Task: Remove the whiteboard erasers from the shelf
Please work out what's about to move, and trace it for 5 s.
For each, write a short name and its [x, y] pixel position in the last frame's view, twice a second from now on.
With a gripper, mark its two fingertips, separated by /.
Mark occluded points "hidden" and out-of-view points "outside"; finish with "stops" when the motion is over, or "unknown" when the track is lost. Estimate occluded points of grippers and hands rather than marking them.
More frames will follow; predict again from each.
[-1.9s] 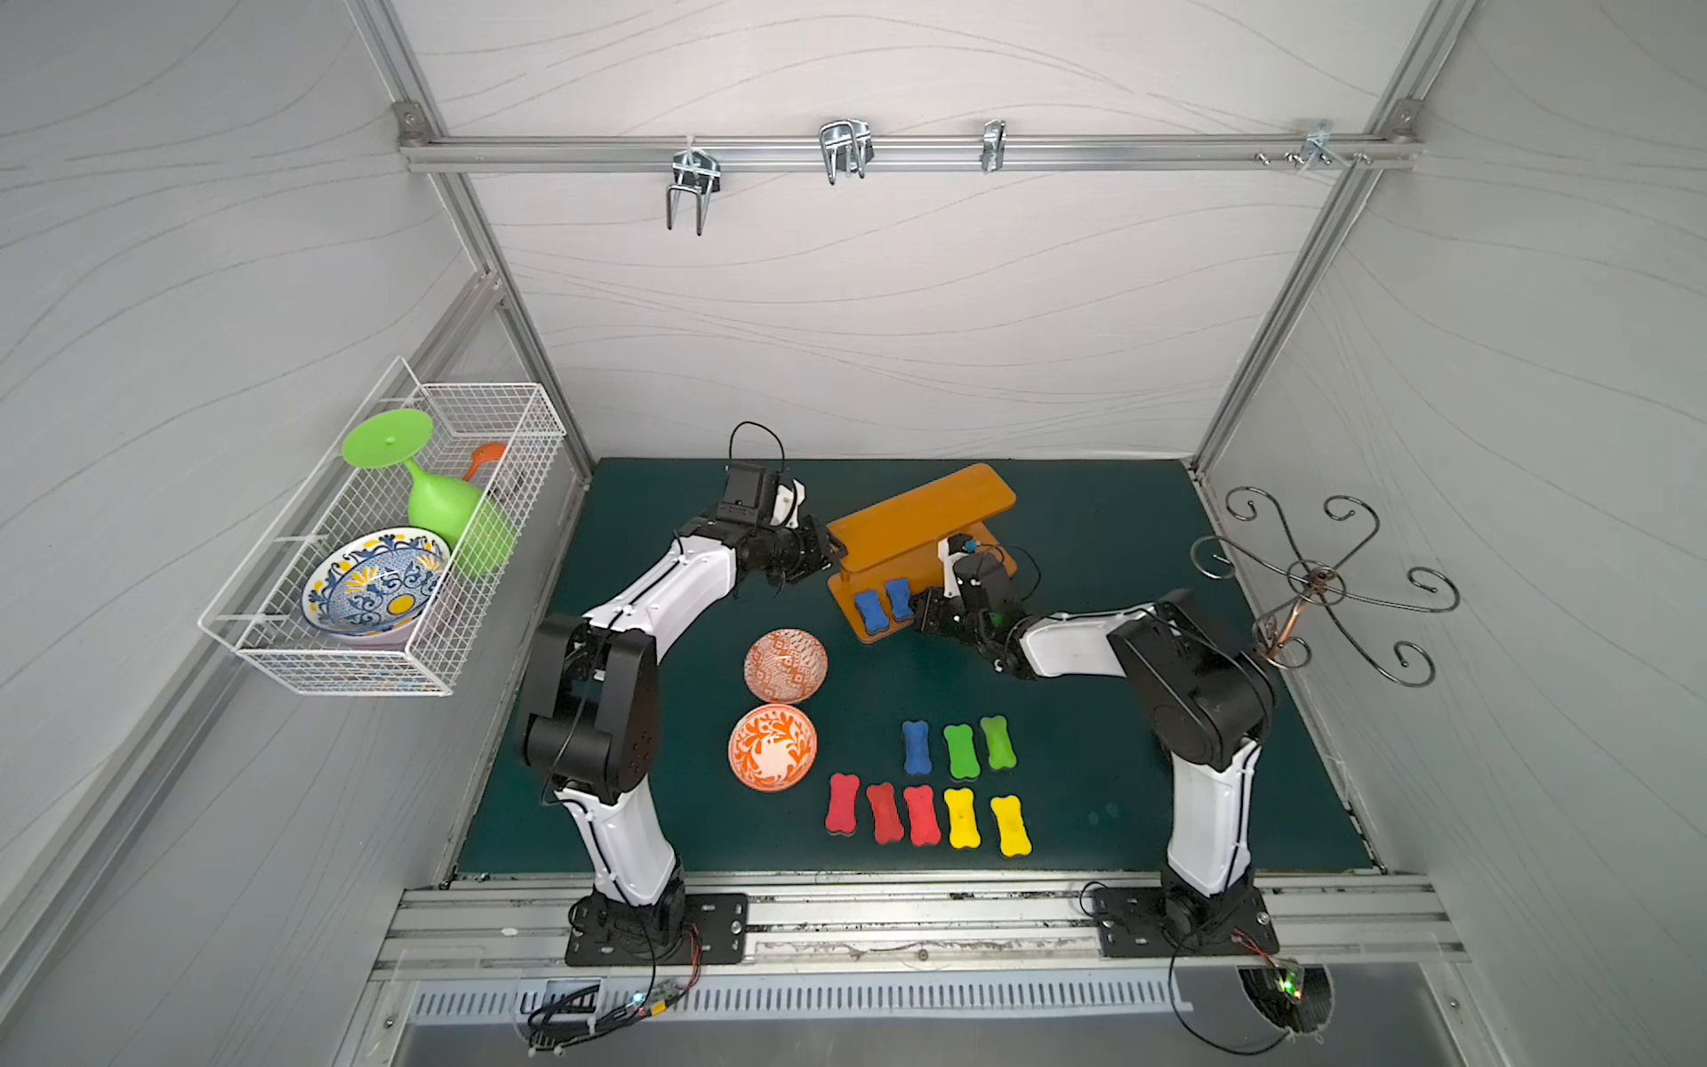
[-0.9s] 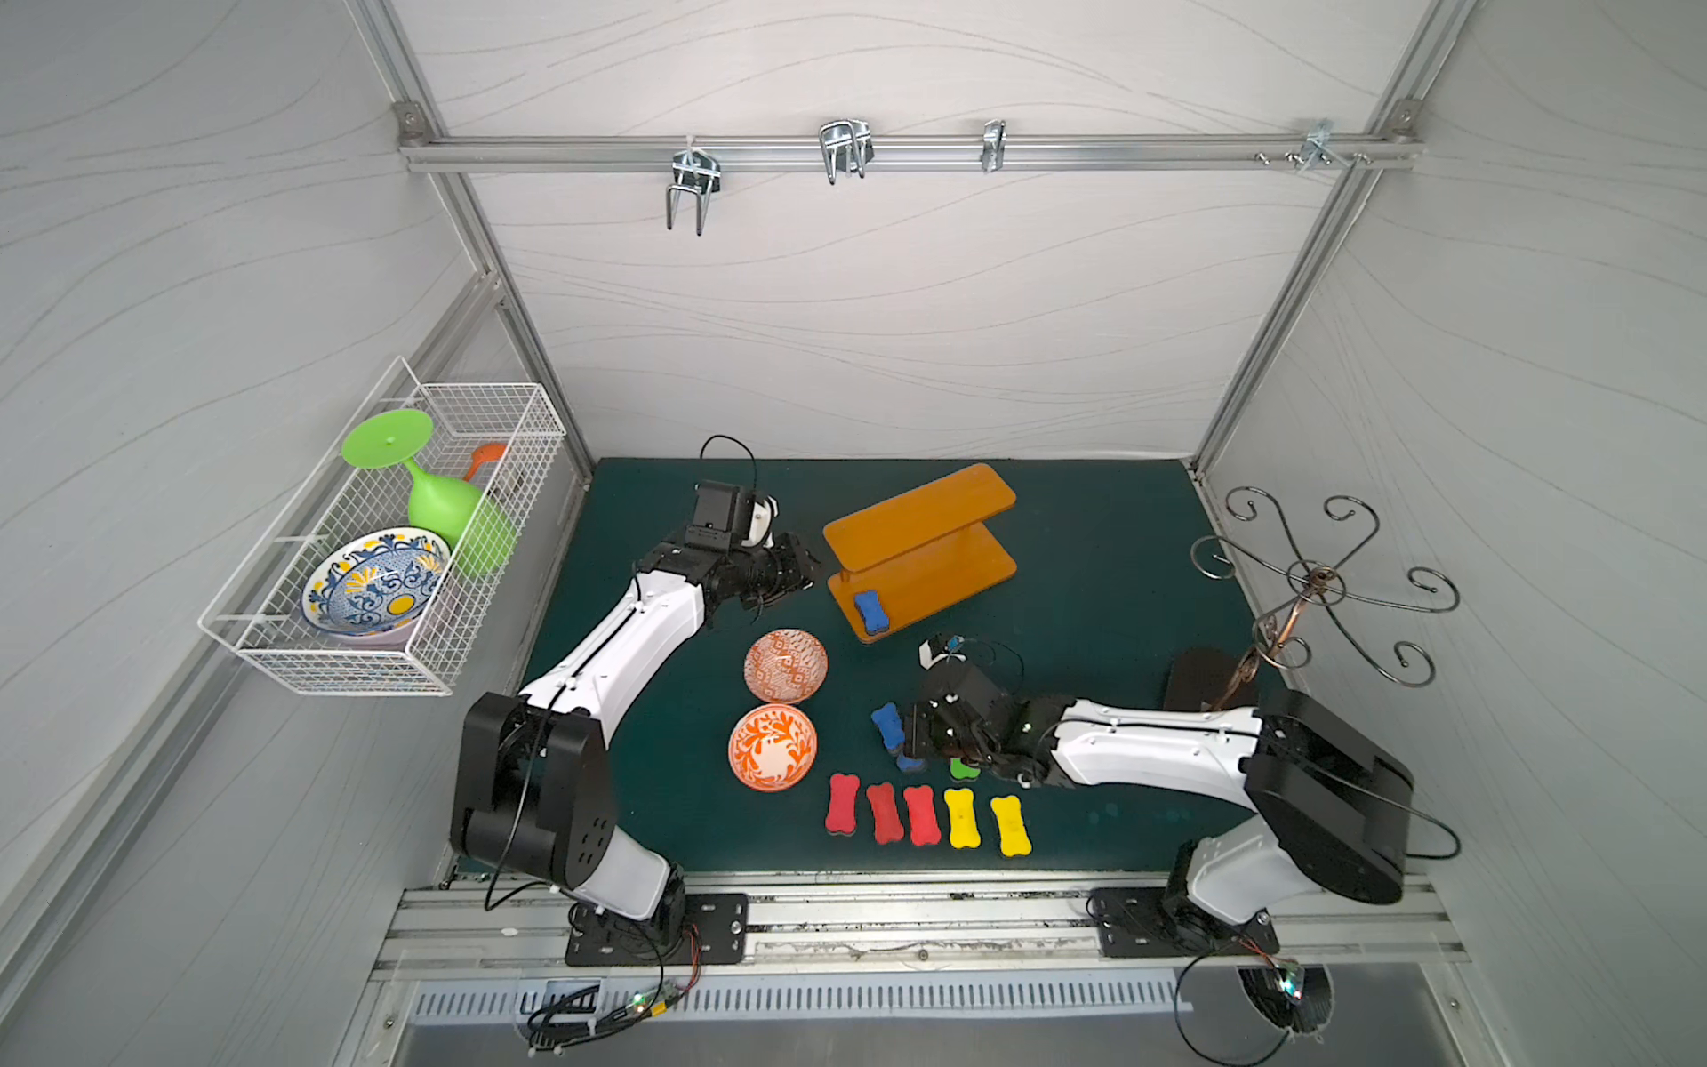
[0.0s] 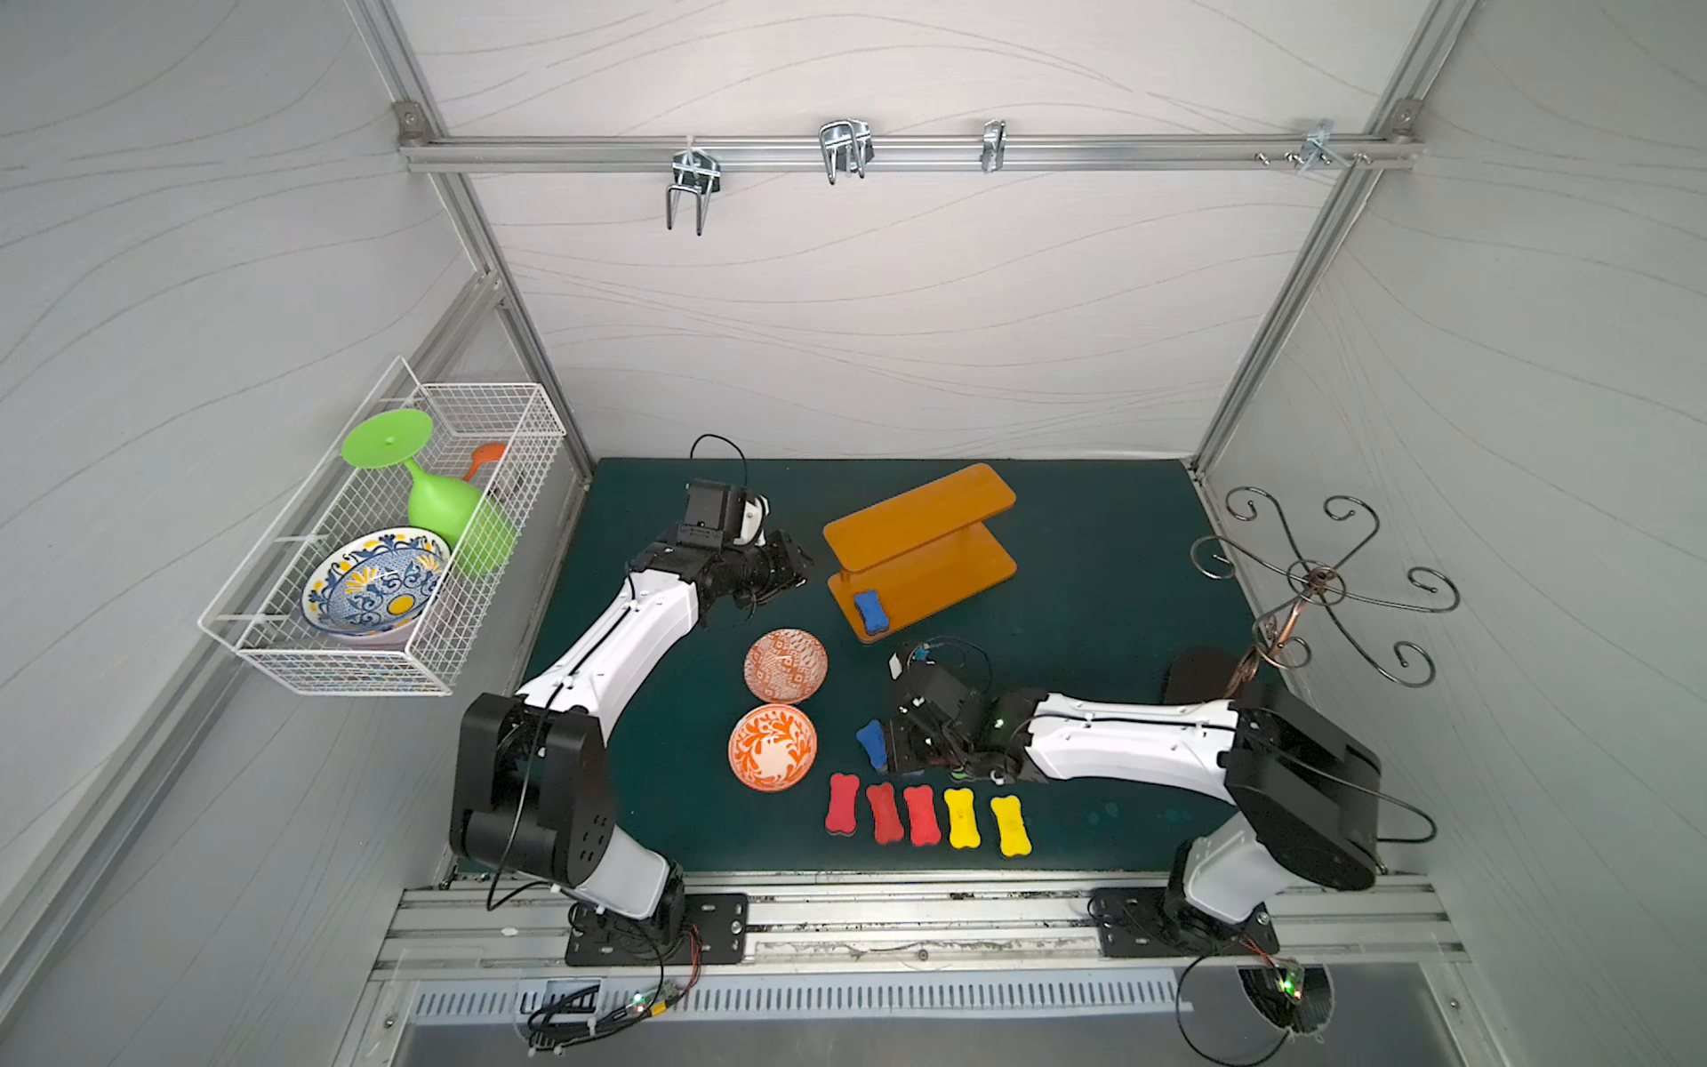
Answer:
robot's right gripper: [891, 737]/[891, 737] [889, 754]/[910, 747] [869, 751]/[902, 719] [866, 774]/[895, 734] [870, 761]/[887, 737] [873, 737]/[896, 723] stops

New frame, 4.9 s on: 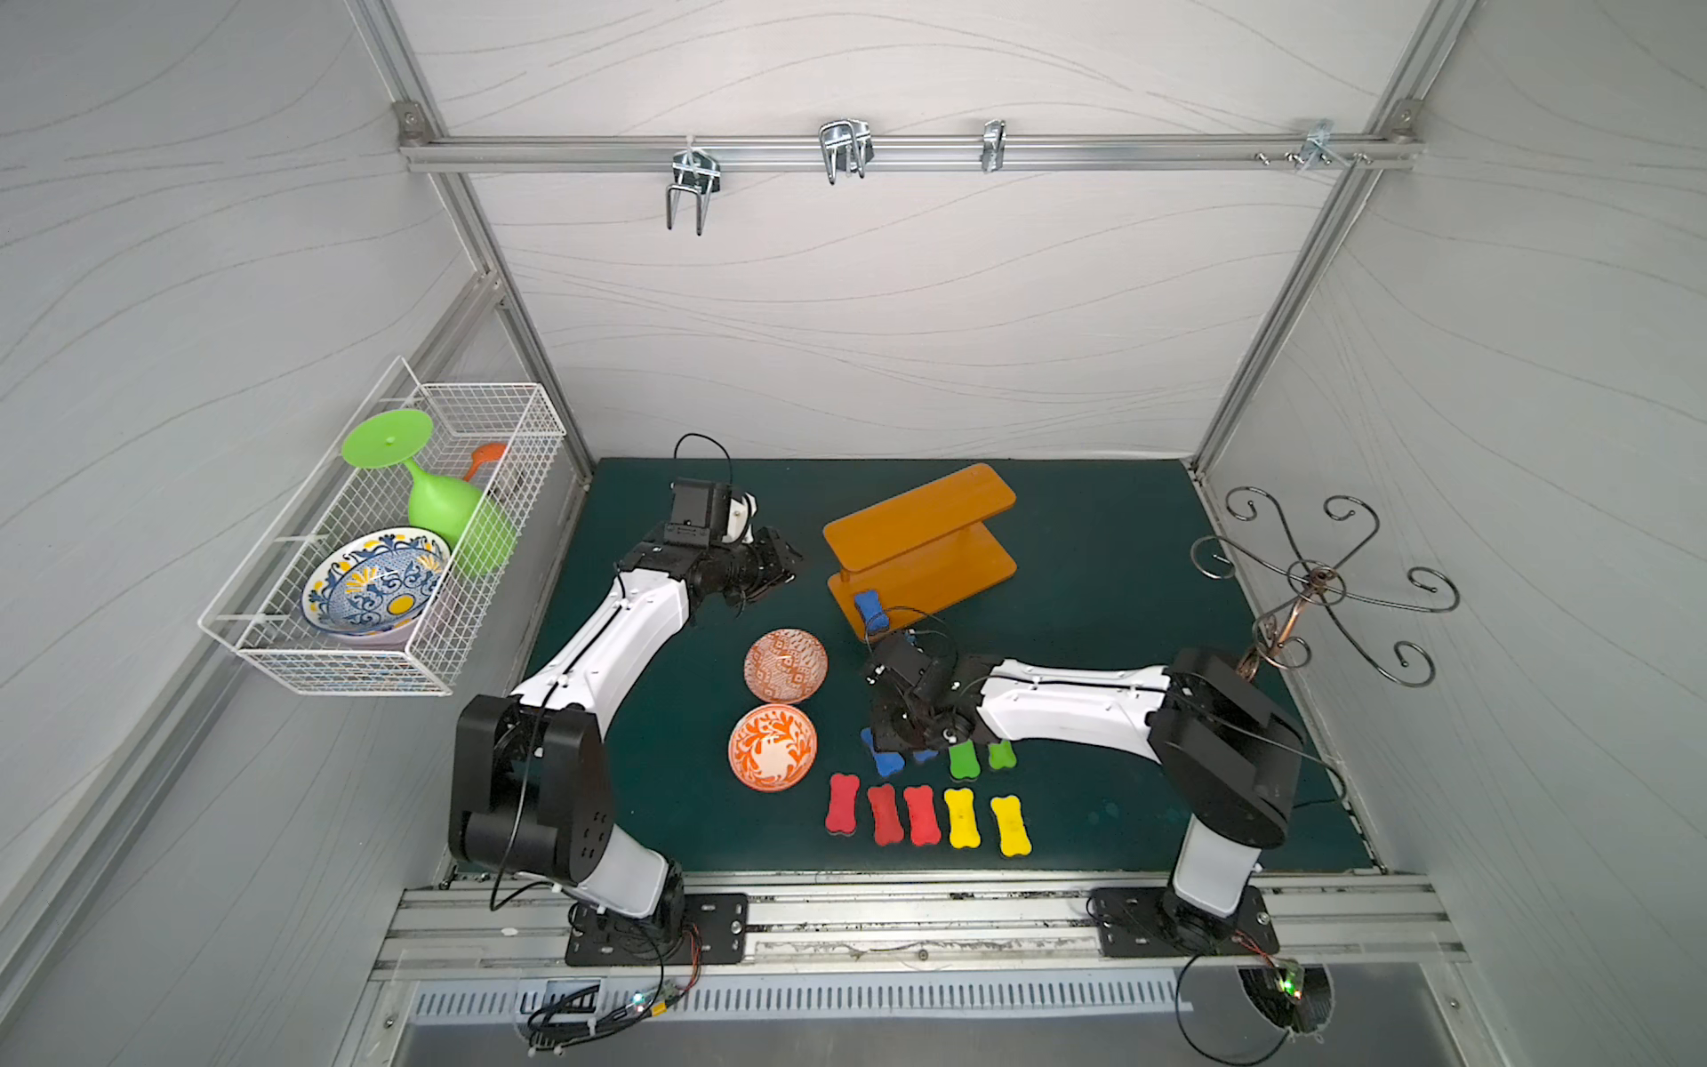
robot's left gripper: [787, 571]/[806, 560] [787, 571]/[806, 560] [787, 573]/[806, 562] [787, 573]/[806, 562] [787, 573]/[806, 562] [785, 570]/[810, 556] [798, 553]/[835, 541] [823, 551]/[854, 542] [833, 551]/[855, 544] [834, 555]/[856, 547] [816, 542]/[846, 531]
robot's right gripper: [887, 729]/[889, 729] [884, 716]/[905, 710] [898, 696]/[903, 693] [902, 702]/[906, 700] [910, 710]/[915, 707] [909, 684]/[928, 676] [906, 621]/[933, 612] [903, 609]/[929, 608] [887, 607]/[911, 611] [872, 600]/[894, 603] [883, 598]/[896, 602]

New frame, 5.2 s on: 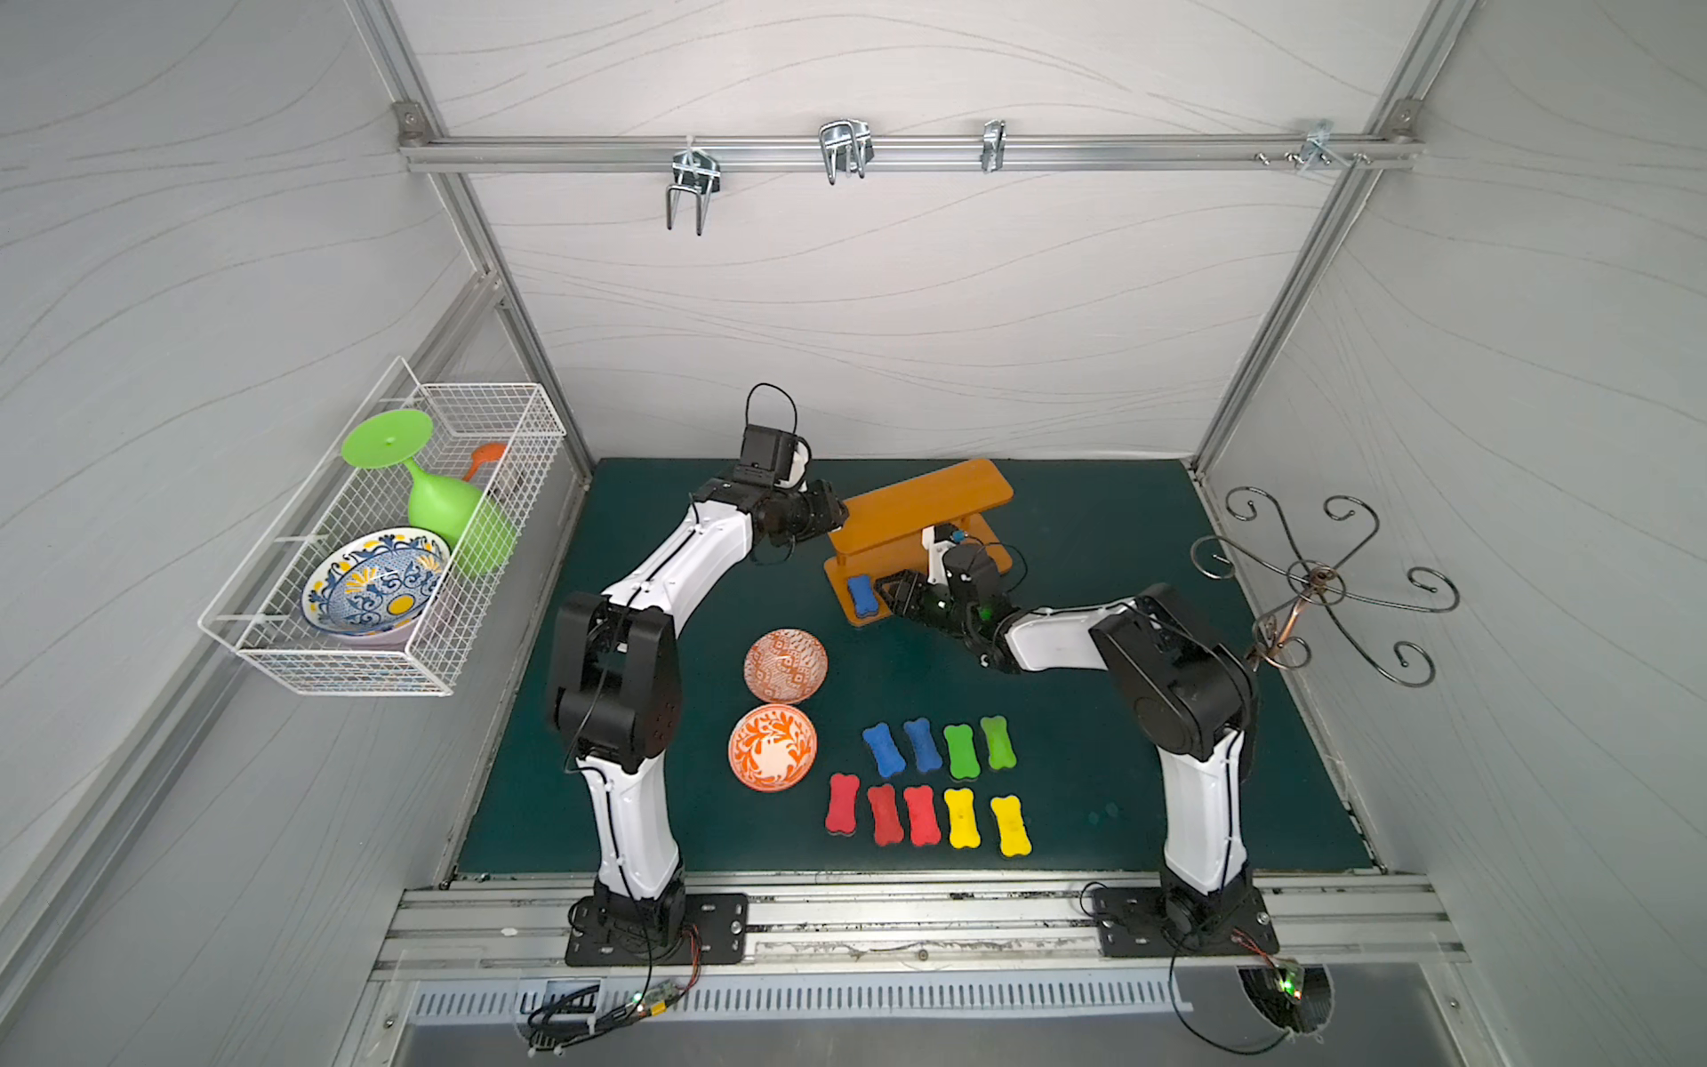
blue eraser: [862, 595] [867, 592] [870, 591] [868, 598] [866, 622] [870, 675] [862, 706] [848, 725] [840, 738] stops
robot's left gripper: [824, 522]/[849, 513] [837, 530]/[853, 524] [838, 530]/[855, 524] [837, 532]/[854, 526] [809, 531]/[829, 524] [755, 585]/[779, 577] [743, 596]/[766, 587] [743, 596]/[766, 586] [743, 597]/[765, 587] [742, 595]/[764, 585] [710, 598]/[755, 584]
robot's right gripper: [879, 583]/[893, 588] [875, 583]/[894, 590] [876, 587]/[882, 588] [879, 591]/[880, 591] [884, 609]/[884, 609] [878, 684]/[878, 684] [879, 706]/[879, 706] [855, 713]/[855, 713] [856, 729]/[856, 729] [848, 738]/[867, 742] [857, 716]/[900, 703]

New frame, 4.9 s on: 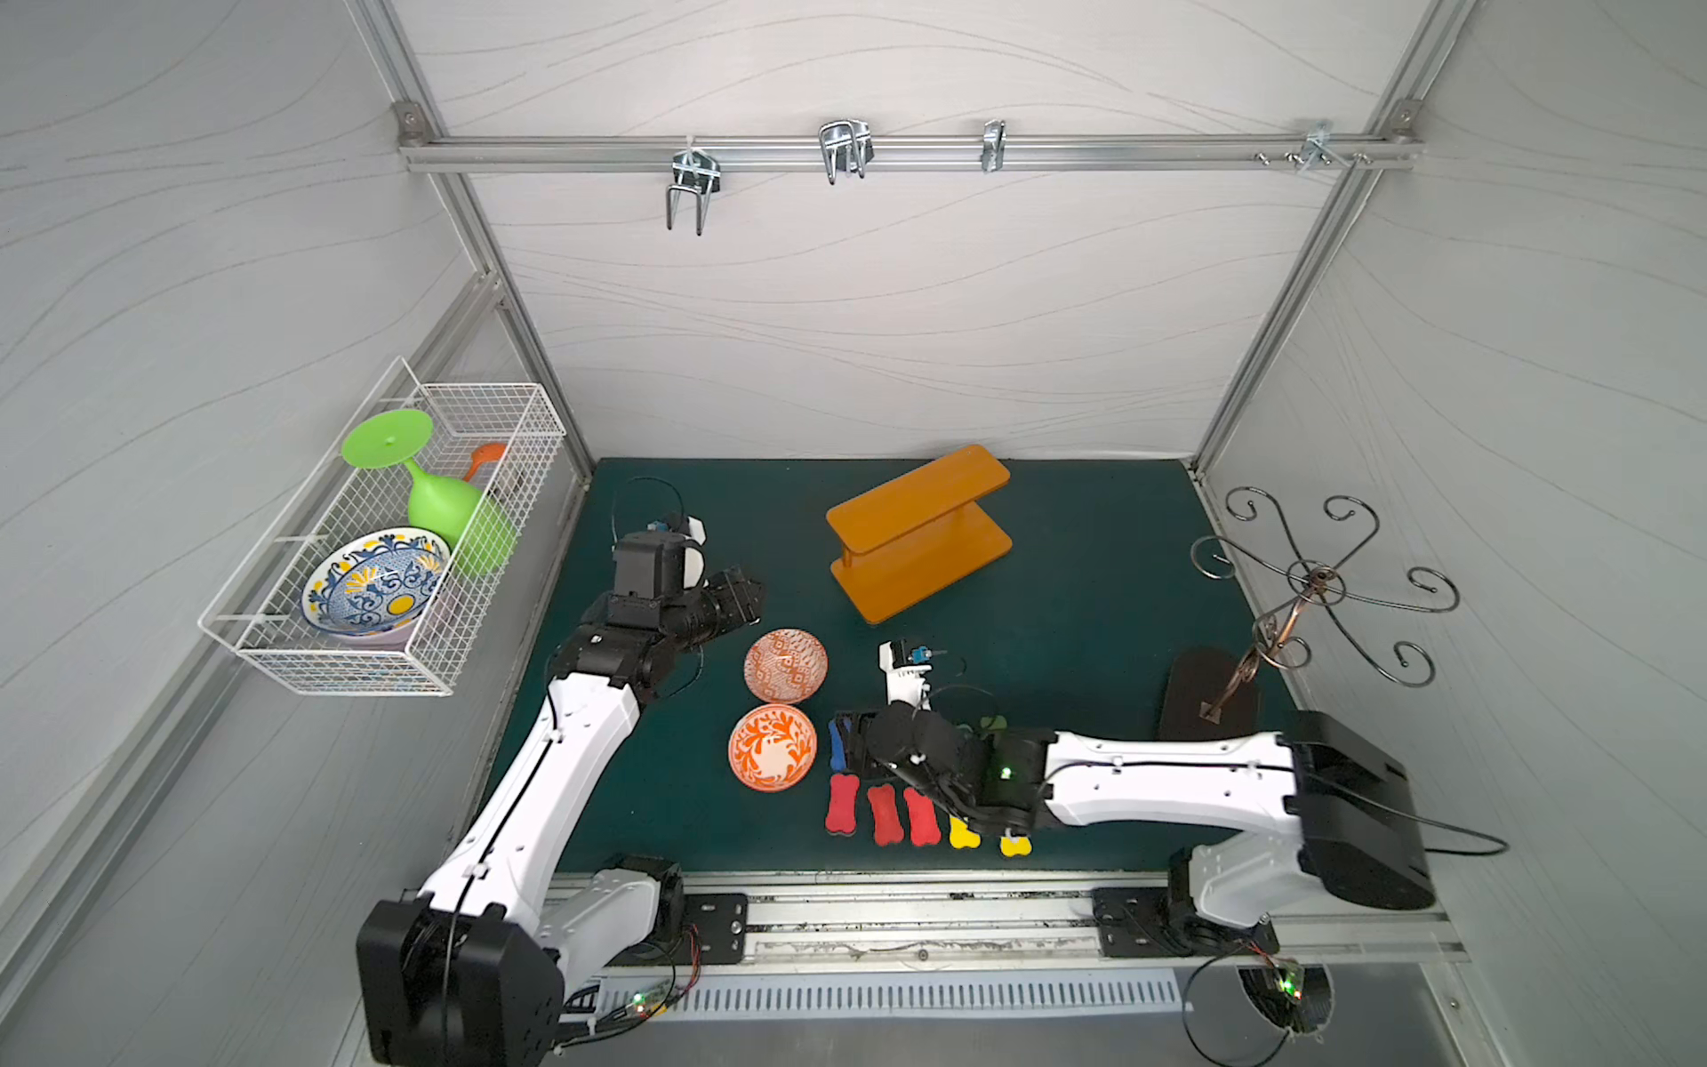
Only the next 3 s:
robot's left gripper: [731, 596]/[763, 584] [648, 633]/[719, 619] [666, 661]/[731, 663] [665, 624]/[726, 625] [660, 609]/[720, 607] stops
robot's right gripper: [841, 715]/[879, 711] [974, 725]/[1041, 686] [1093, 658]/[1168, 651] [1100, 624]/[1165, 627] [1084, 590]/[1144, 590] stops

